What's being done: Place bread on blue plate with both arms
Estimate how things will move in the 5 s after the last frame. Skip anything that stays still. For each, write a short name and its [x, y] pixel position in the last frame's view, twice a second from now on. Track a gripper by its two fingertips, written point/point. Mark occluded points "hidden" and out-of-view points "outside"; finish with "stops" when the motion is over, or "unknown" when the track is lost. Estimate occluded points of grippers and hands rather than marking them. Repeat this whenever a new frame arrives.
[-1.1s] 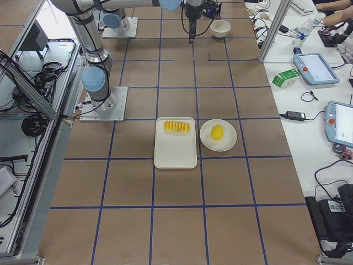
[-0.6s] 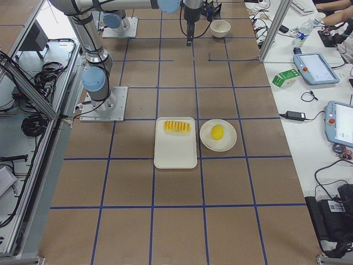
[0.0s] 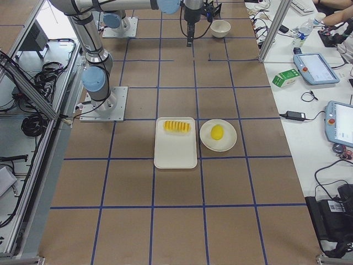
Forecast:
left gripper: [189, 47]/[189, 44] [190, 49]/[190, 46] [190, 63]/[190, 60] [189, 86]/[189, 81] [186, 105]/[187, 100] [183, 118]/[184, 113] [181, 128]/[181, 123] [180, 131]/[180, 125] [179, 133]/[179, 126] [178, 131]/[179, 126] [179, 125]/[180, 120]

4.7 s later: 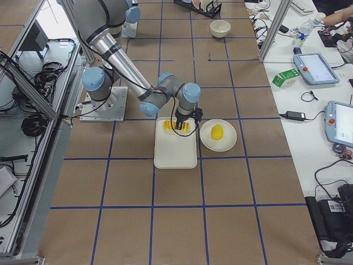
yellow ridged bread: [176, 126] [178, 118] [180, 110] [181, 101] [183, 87] [185, 73] [187, 62] [188, 51] [189, 52] stops
blue plate: [186, 1] hidden hidden hidden hidden [191, 50] [192, 53] [193, 56] stops
left gripper: [178, 129]/[179, 125] [180, 121]/[181, 117] [182, 113]/[183, 109] [184, 104]/[185, 99] [186, 89]/[186, 85] [187, 75]/[188, 71] [189, 64]/[189, 60] [190, 52]/[190, 49] [191, 53]/[191, 50] stops

